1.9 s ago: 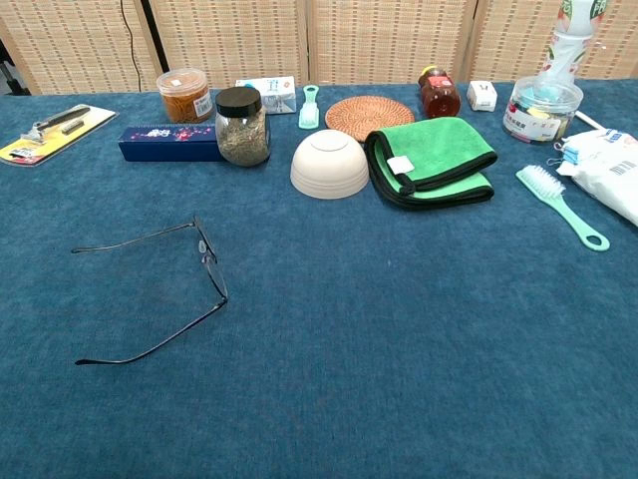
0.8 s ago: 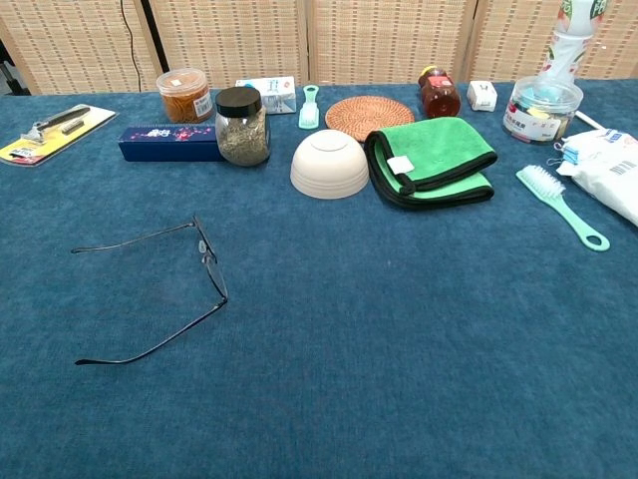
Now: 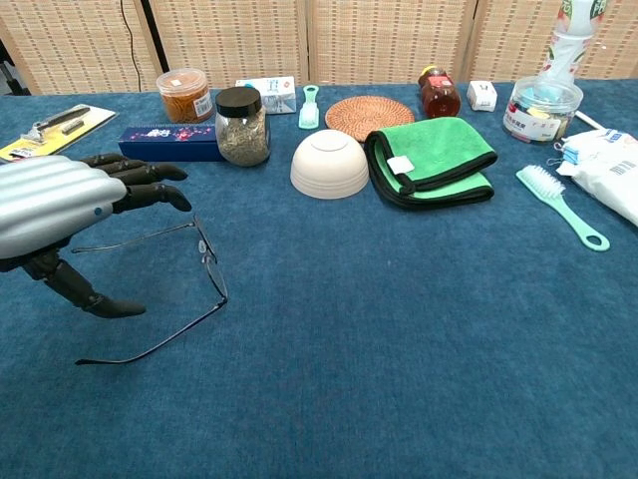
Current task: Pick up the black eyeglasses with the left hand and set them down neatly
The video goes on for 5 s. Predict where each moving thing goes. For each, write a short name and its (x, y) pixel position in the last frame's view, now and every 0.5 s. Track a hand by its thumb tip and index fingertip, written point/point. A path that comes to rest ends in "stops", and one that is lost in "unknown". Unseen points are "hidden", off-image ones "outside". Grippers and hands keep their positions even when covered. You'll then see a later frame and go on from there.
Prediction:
left robot hand: (145, 309)/(189, 209) (183, 327)/(214, 237) (189, 328)/(214, 244) (188, 333)/(212, 249) (193, 336)/(216, 251) (193, 326)/(207, 256) (192, 323)/(197, 268) (189, 321)/(184, 281) (185, 320)/(177, 286) (177, 311)/(202, 234) (174, 319)/(215, 231)

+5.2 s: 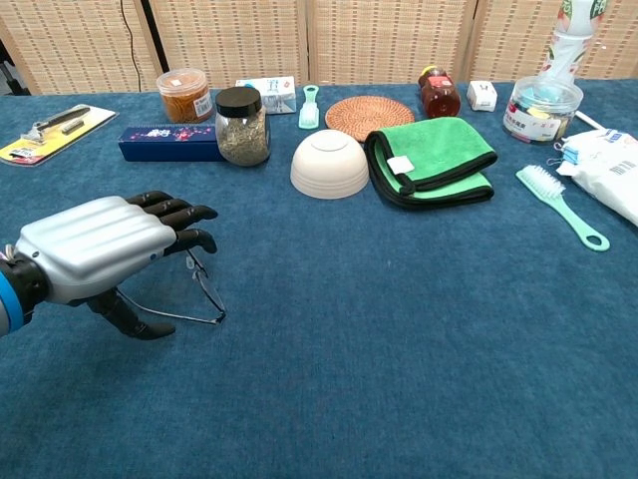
black eyeglasses: (161, 282) (155, 288) (145, 297) (145, 298) (149, 300) (167, 306) (177, 304) stops
left robot hand: (174, 328)/(213, 251) (184, 323)/(200, 268) (186, 321)/(184, 283) (189, 316)/(194, 273) (209, 307)/(217, 259) (240, 290)/(244, 243) (223, 283)/(237, 231) (158, 288)/(213, 209) (130, 301)/(218, 222) (122, 314)/(212, 234) (113, 325)/(203, 248)

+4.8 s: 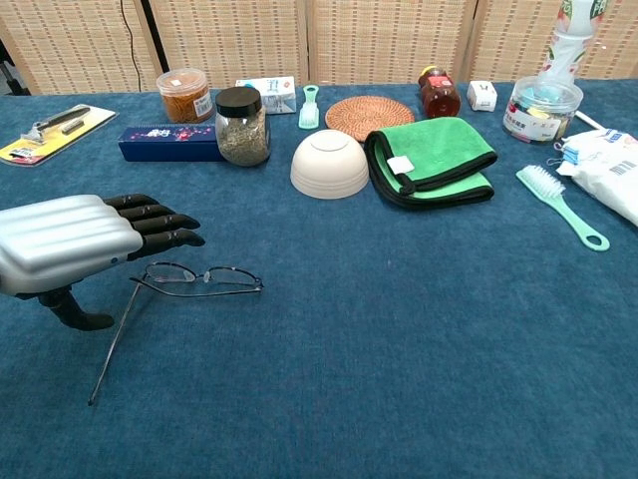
black eyeglasses: (177, 304) (177, 304) (183, 306) (177, 309) (159, 311) (142, 315) (134, 314) (147, 303) (176, 288) (196, 279) (196, 279)
left robot hand: (113, 321)/(204, 242) (115, 330)/(201, 255) (126, 330)/(197, 274) (126, 329)/(186, 281) (122, 325)/(165, 290) (119, 319)/(146, 292) (118, 313)/(136, 291) (132, 300)/(147, 279) (168, 278)/(202, 223) (155, 250)/(209, 151) (94, 230)/(149, 117)

